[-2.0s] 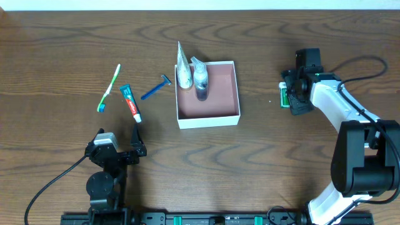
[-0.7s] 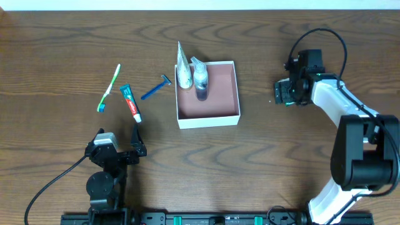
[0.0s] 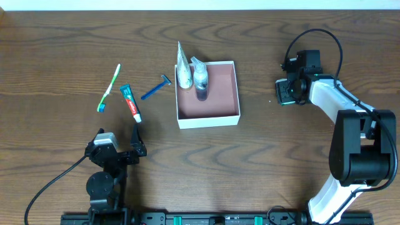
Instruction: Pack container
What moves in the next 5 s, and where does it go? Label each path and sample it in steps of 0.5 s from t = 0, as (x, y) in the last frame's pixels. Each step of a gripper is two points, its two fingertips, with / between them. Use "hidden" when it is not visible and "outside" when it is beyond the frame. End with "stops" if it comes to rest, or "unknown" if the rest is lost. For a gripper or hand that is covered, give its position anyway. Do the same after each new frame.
green and white soap box: (286, 92) (286, 92) (280, 85) (264, 71) (236, 75) (202, 91) (200, 95) (197, 99) (195, 102) stops
right gripper: (281, 99)/(289, 82) (282, 97)/(289, 84) (278, 93)/(284, 78) (264, 81)/(270, 63) (238, 85)/(242, 66) (206, 101)/(206, 83) (204, 104)/(203, 87) (202, 107)/(200, 91) (200, 110)/(198, 94) stops

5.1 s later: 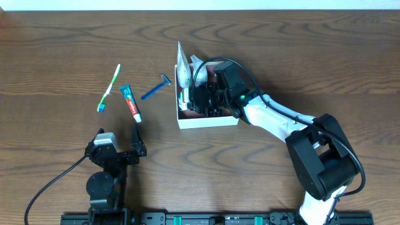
green and white soap box: (194, 101) (194, 103) (194, 109) stops
right gripper: (199, 109)/(197, 92) (199, 111)/(196, 89) (197, 113)/(194, 83) (200, 113)/(196, 79) (213, 114)/(211, 82) (231, 101)/(238, 70) (232, 107)/(240, 74) (232, 112)/(241, 77) (234, 114)/(243, 76) (239, 101)/(253, 67) (259, 90)/(279, 58)

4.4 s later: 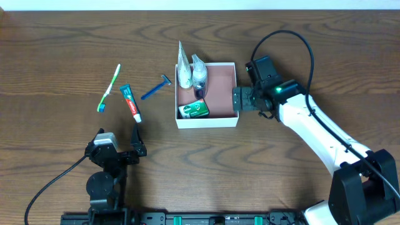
Colgate toothpaste tube: (131, 103) (131, 103) (131, 103) (131, 103) (131, 103) (131, 103) (131, 103) (131, 103) (129, 104) (128, 102) (127, 83)
left gripper: (101, 129)/(136, 125) (101, 129)/(136, 125) (101, 129)/(136, 125) (101, 129)/(136, 125) (100, 127)/(139, 124) (91, 86)/(129, 81) (108, 90)/(137, 86) (117, 100)/(139, 95) (123, 102)/(133, 99) (124, 100)/(131, 97) (122, 84)/(130, 82)
right gripper: (236, 104)/(248, 69) (255, 92)/(274, 60) (274, 81)/(300, 51) (309, 91)/(347, 60) stops

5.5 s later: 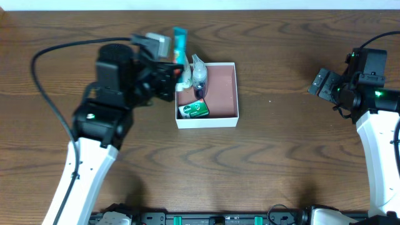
Colgate toothpaste tube: (179, 59) (223, 67) (223, 76) (224, 84) (220, 91) (215, 97) stops
left gripper: (173, 70)/(181, 71) (217, 78)/(225, 80) (217, 84)/(226, 85) (218, 89)/(226, 91) (215, 93)/(224, 94) (211, 94)/(220, 95) (209, 94)/(222, 96) (206, 81)/(221, 84) (151, 76)/(168, 78) (131, 71)/(146, 74) (144, 79)/(158, 82)

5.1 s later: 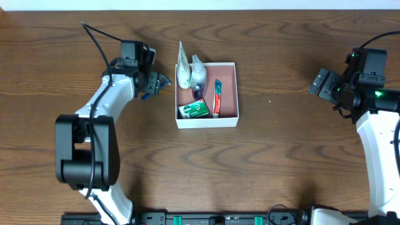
blue razor: (156, 88) (156, 88) (156, 87) (150, 83) (146, 52) (194, 59) (227, 76) (227, 82) (227, 91) (227, 97) (227, 97)
left gripper: (146, 80)/(159, 83) (147, 84)/(160, 87) (149, 86)/(158, 88) (148, 83)/(153, 84) (143, 62)/(149, 63) (190, 70)/(196, 71) (223, 84)/(229, 85) (224, 89)/(230, 90) (223, 92)/(232, 93) (221, 90)/(233, 92) (184, 81)/(198, 83)

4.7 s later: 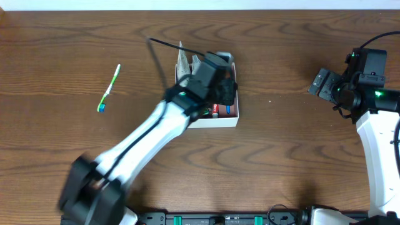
green and white toothbrush: (109, 88) (109, 88) (109, 88) (109, 88) (109, 88) (110, 88) (113, 88) (123, 70) (168, 54) (220, 74) (225, 88)
left gripper: (219, 88)/(233, 90) (153, 76)/(168, 76) (101, 69)/(116, 68) (103, 80)/(120, 79) (104, 84)/(124, 85) (108, 87)/(122, 88) (111, 87)/(116, 88) (122, 75)/(128, 75) (167, 66)/(173, 66) (217, 83)/(223, 84) (220, 92)/(230, 94)

